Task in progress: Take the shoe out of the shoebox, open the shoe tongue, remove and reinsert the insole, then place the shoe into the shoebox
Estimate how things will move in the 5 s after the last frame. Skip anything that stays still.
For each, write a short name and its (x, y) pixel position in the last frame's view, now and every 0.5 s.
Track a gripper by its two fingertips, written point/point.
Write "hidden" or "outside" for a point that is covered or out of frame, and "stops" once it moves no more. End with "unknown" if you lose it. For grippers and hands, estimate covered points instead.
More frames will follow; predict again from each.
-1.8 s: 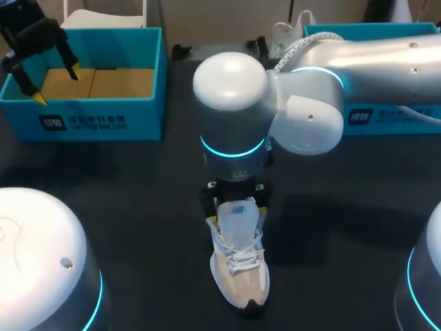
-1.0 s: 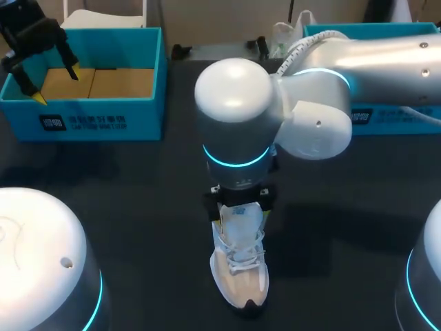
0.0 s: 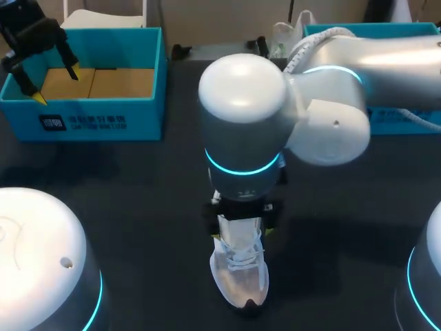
white and beige sneaker: (239, 245) (239, 245) (239, 245) (239, 245) (239, 245) (239, 245) (239, 245) (239, 245) (239, 245) (239, 241) (238, 235)
robot's right gripper: (220, 236)/(262, 232) (231, 225)/(248, 221) (226, 220)/(242, 217) (229, 215)/(245, 211) (225, 210)/(243, 201) (223, 205)/(244, 178) (226, 195)/(234, 164) (228, 192)/(229, 162) (235, 196)/(233, 167) (235, 200)/(234, 172) (233, 192)/(232, 178)

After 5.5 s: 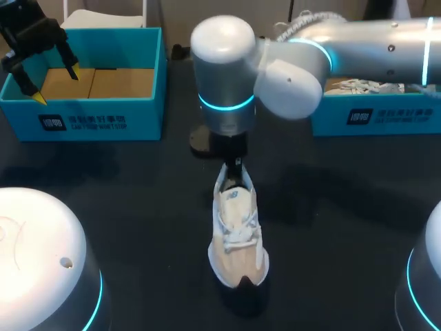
white and beige sneaker: (238, 228) (249, 192) (256, 175) (294, 118) (320, 80) (331, 61) (368, 26) (377, 17) (380, 13) (373, 14) (358, 18)
robot's right gripper: (235, 180)/(235, 176) (247, 135)/(247, 131) (249, 127)/(249, 122) (287, 63)/(286, 58) (305, 33)/(304, 29) (325, 15)/(325, 10) outside outside outside outside outside

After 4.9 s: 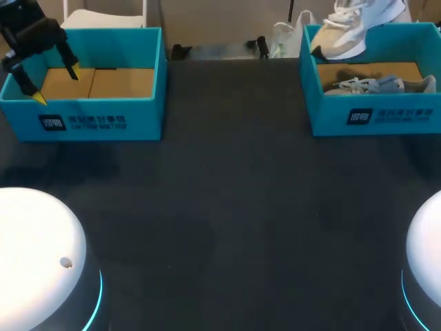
white and beige sneaker: (358, 19) (358, 14) (357, 9) (358, 9) (368, 9) (372, 10) (379, 20) (381, 25) (382, 34) (381, 41) (379, 41)
robot's right gripper: outside outside outside outside outside outside (435, 10)/(440, 8) (435, 18)/(440, 17) (435, 28)/(439, 26) (430, 36)/(434, 34) (429, 37)/(433, 36)

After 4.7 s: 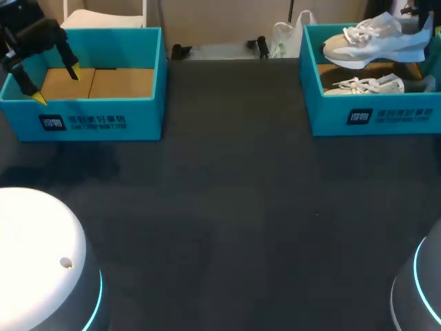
white and beige sneaker: (379, 42) (378, 40) (376, 43) (371, 50) (370, 58) (369, 64) stops
robot's left gripper: (75, 82)/(46, 104) (75, 82)/(46, 104) (75, 82)/(46, 104) (75, 82)/(46, 104) (75, 82)/(46, 104) (75, 82)/(46, 104) (75, 82)/(46, 104) (75, 82)/(46, 104) (75, 82)/(46, 104) (75, 82)/(46, 104) (57, 57)/(40, 81)
robot's right gripper: (430, 37)/(434, 36) (429, 37)/(433, 36) (425, 43)/(430, 42) (418, 48)/(423, 47) (417, 58)/(421, 57) (415, 67)/(419, 66) (409, 68)/(420, 66) (396, 57)/(427, 54) (392, 42)/(425, 40) (391, 50)/(424, 50) (390, 66)/(425, 67)

